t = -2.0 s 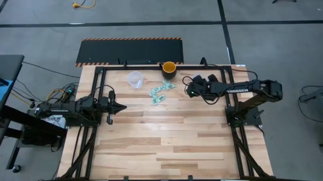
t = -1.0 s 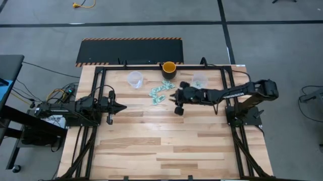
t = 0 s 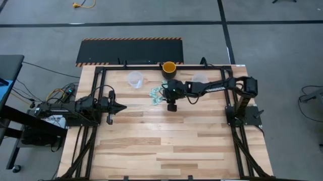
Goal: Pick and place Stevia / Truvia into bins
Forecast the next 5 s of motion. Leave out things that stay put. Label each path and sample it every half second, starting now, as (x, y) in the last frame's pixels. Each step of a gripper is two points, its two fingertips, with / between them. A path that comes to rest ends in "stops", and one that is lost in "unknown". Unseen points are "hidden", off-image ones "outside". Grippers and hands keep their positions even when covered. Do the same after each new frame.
robot's right gripper: (163, 99)/(162, 96) (162, 102)/(162, 97) (161, 100)/(161, 96) (162, 101)/(162, 96) (162, 103)/(161, 97) (161, 103)/(161, 97) (161, 102)/(161, 99) (164, 100)/(164, 99) (172, 87)/(172, 87) (191, 75)/(191, 75) (200, 79)/(200, 79)

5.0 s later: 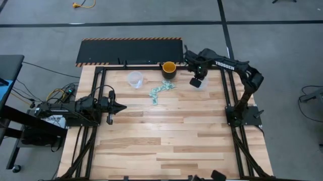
robot's right gripper: (200, 79)/(200, 79) (200, 81)/(200, 79) (193, 77)/(194, 75) (178, 80)/(179, 78) (174, 87)/(174, 83) (173, 92)/(174, 85) (173, 91)/(174, 84) stops

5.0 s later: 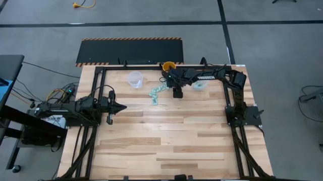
robot's right gripper: (174, 89)/(174, 84) (173, 89)/(173, 84) (173, 89)/(172, 84) (173, 90)/(173, 85) (173, 89)/(173, 84) (173, 88)/(173, 85) (173, 88)/(173, 85) (173, 89)/(173, 85) (173, 89)/(173, 85) (174, 90)/(174, 86) (165, 93)/(167, 90)

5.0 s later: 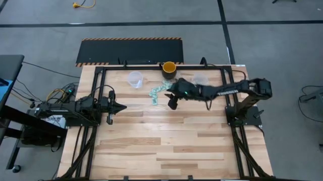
robot's right gripper: (165, 93)/(167, 90) (170, 87)/(173, 85) (170, 88)/(172, 86) (169, 90)/(172, 88) (165, 92)/(169, 90) (166, 90)/(170, 88) (166, 89)/(170, 87) stops

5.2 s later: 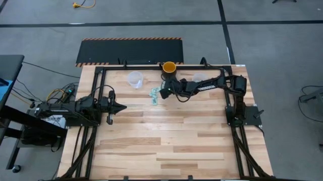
robot's right gripper: (166, 88)/(171, 85) (166, 92)/(171, 88) (165, 92)/(170, 89) (167, 92)/(170, 90) (168, 93)/(169, 92) (168, 92)/(169, 92) (165, 92)/(168, 90) (164, 90)/(168, 87) (166, 87)/(171, 84) stops

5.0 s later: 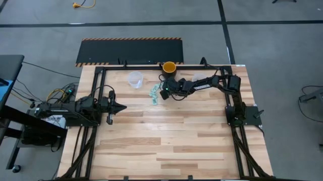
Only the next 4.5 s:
robot's right gripper: (168, 88)/(171, 86) (169, 88)/(169, 88) (169, 88)/(169, 88) (169, 89)/(169, 89) (168, 86)/(168, 86) (172, 87)/(172, 87) (188, 85)/(188, 85) (196, 86)/(196, 86) (198, 83)/(198, 83) (198, 80)/(201, 78)

